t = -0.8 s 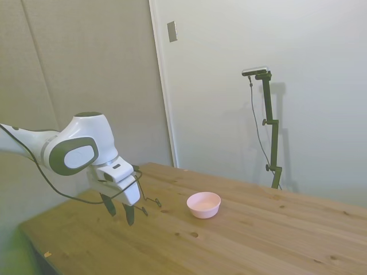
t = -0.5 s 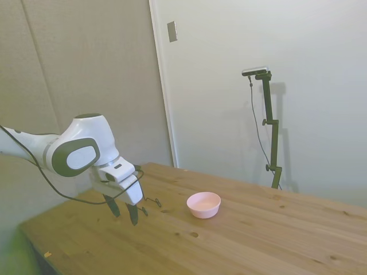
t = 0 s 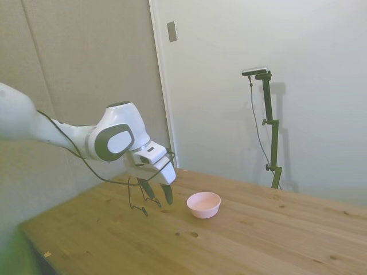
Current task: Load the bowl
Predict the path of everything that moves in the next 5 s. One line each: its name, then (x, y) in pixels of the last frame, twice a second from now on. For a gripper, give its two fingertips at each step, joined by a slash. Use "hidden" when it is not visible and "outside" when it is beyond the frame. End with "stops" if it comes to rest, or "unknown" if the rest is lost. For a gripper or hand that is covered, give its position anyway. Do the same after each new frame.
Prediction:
pink bowl: (204, 205) (204, 205) (204, 205) (205, 205) (206, 206) (206, 207) (187, 196) (157, 184) (147, 184) (146, 187) (146, 190)
gripper: (170, 203)/(154, 198) (194, 194)/(179, 190) (201, 203)/(187, 199) (204, 207)/(190, 203) (201, 208)/(194, 206) (198, 206)/(197, 206) (183, 190)/(183, 190) (148, 177)/(148, 177) (137, 176)/(137, 176) (136, 178)/(136, 178) (134, 180)/(134, 180)

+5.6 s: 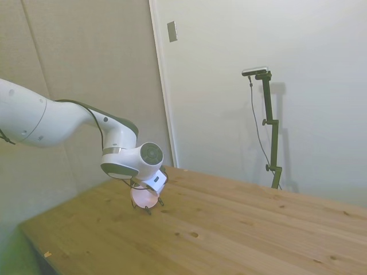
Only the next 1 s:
gripper: (135, 185)/(135, 185) (135, 184)/(132, 182) (139, 180)/(128, 172)

